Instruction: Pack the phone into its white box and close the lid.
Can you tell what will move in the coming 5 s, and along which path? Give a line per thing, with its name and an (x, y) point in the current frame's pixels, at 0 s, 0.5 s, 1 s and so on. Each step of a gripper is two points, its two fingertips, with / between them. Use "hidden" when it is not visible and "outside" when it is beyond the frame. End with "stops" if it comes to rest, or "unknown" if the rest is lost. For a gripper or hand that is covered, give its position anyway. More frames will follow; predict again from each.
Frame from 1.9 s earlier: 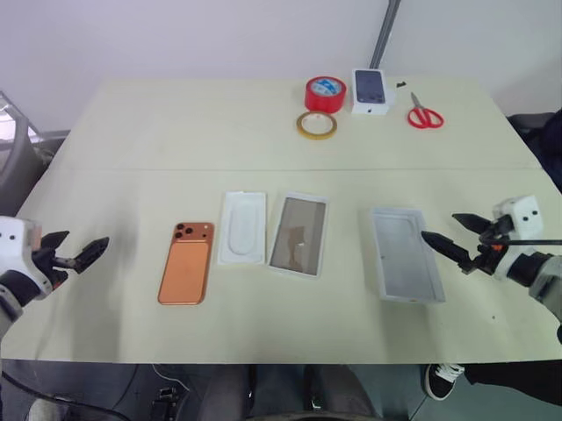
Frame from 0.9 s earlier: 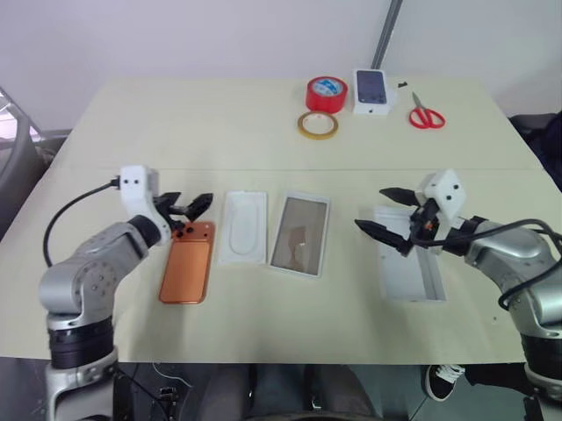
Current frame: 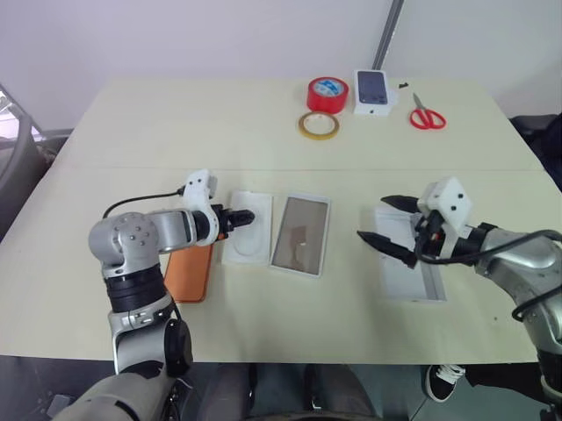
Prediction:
white insert tray: (249, 227) (254, 227) (238, 202) (234, 189) (265, 211) (276, 223) (269, 226) (269, 227) (269, 231) (269, 235) (270, 238)
white box base: (301, 235) (303, 235) (301, 238) (280, 233) (273, 231) (273, 230) (271, 230) (270, 230) (270, 234) (269, 237) (270, 240)
left gripper: (255, 215)/(237, 223) (243, 220)/(241, 225) (223, 195)/(222, 199) (219, 183)/(217, 186) (252, 205)/(251, 210) (261, 201)/(243, 210) (213, 196)/(195, 197) (214, 250)/(193, 228) (198, 256)/(176, 244) (183, 263)/(159, 260) (184, 267)/(158, 269)
right gripper: (357, 232)/(380, 199) (305, 283)/(313, 240) (296, 280)/(309, 247) (275, 275)/(279, 253) (308, 244)/(317, 213) (308, 225)/(318, 198) (279, 213)/(282, 210) (258, 235)/(259, 232) (242, 245)/(243, 240) (226, 255)/(227, 249) (215, 261)/(215, 254)

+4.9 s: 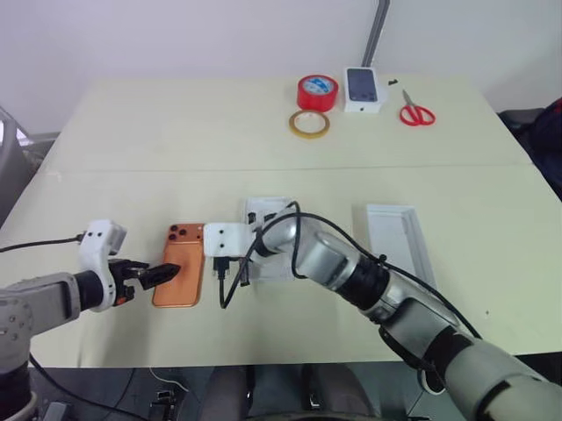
orange phone: (180, 265) (195, 264) (209, 262) (209, 262) (207, 262) (204, 263) (206, 258) (229, 242) (269, 224) (280, 231) (279, 236)
white insert tray: (269, 238) (274, 238) (278, 239) (277, 238) (276, 237) (273, 238) (274, 238) (276, 237) (279, 236) (281, 236) hidden
white box base: (269, 239) (274, 240) (278, 240) (277, 239) (276, 239) (273, 239) (274, 239) (276, 239) (280, 238) stops
left gripper: (181, 268)/(155, 269) (198, 264)/(173, 267) (216, 260)/(191, 265) (221, 257)/(197, 265) (225, 255)/(202, 265) (213, 258)/(200, 264) (206, 252)/(199, 258) (223, 235)/(219, 241) (265, 217)/(260, 223) (266, 219)/(260, 224) (246, 223)/(241, 227)
right gripper: (213, 261)/(213, 254) (220, 261)/(220, 254) (227, 261)/(227, 254) (227, 261)/(227, 254) (225, 261)/(225, 254) (222, 262)/(222, 255) (228, 236)/(228, 232) (264, 224)/(264, 221) (326, 230)/(327, 227) (344, 231)/(345, 228) (327, 230)/(329, 228)

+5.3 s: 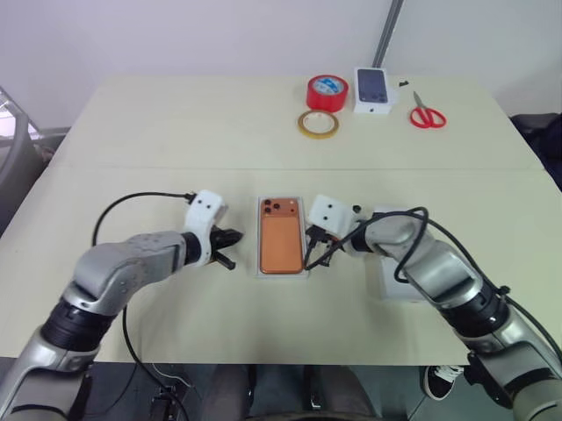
orange phone: (281, 236) (304, 239) (344, 260) (364, 272) (365, 272) (365, 272) (363, 271) (361, 269) (363, 269) stops
white box base: (282, 238) (305, 239) (344, 261) (365, 273) (366, 273) (366, 273) (364, 272) (361, 271) (364, 271) stops
white box lid with orange phone picture: (407, 254) (414, 257) (426, 261) (431, 262) (432, 262) (433, 258) (407, 238) (307, 225) (319, 255) (344, 265) (354, 268)
left gripper: (243, 234)/(241, 237) (278, 240)/(276, 243) (316, 261)/(314, 263) (328, 270)/(326, 272) (311, 265)/(310, 268) (297, 261)/(296, 264) (286, 254)/(285, 257) (269, 230)/(268, 233) (306, 237)/(305, 240) (320, 230)/(318, 233) (316, 261)/(314, 264)
right gripper: (306, 233)/(307, 231) (321, 238)/(323, 235) (361, 262)/(362, 259) (383, 274)/(389, 269) (391, 273)/(408, 263) (400, 267)/(421, 257) (388, 240)/(394, 248) (301, 219)/(309, 223) (331, 235)/(343, 236) (386, 248)/(389, 246) (392, 260)/(393, 257)

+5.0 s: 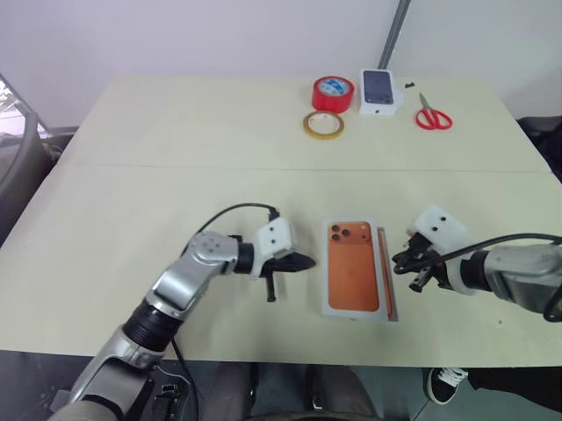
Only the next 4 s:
white box lid with orange phone picture: (354, 268) (361, 269) (361, 269) (366, 268) (369, 266) (371, 267) (370, 268) (367, 268) (364, 268)
left gripper: (316, 261)/(314, 264) (337, 264)/(335, 267) (318, 261)/(316, 263) (334, 267)/(332, 269) (338, 261)/(337, 263) (340, 261)/(339, 263) (342, 248)/(340, 250) (321, 224)/(319, 226) (292, 203)/(291, 206)
right gripper: (392, 260)/(393, 257) (389, 268)/(391, 266) (390, 271)/(392, 268) (395, 273)/(396, 270) (397, 277)/(398, 274) (396, 283)/(397, 280) (400, 283)/(401, 281) (397, 265)/(399, 263) (391, 241)/(393, 239)

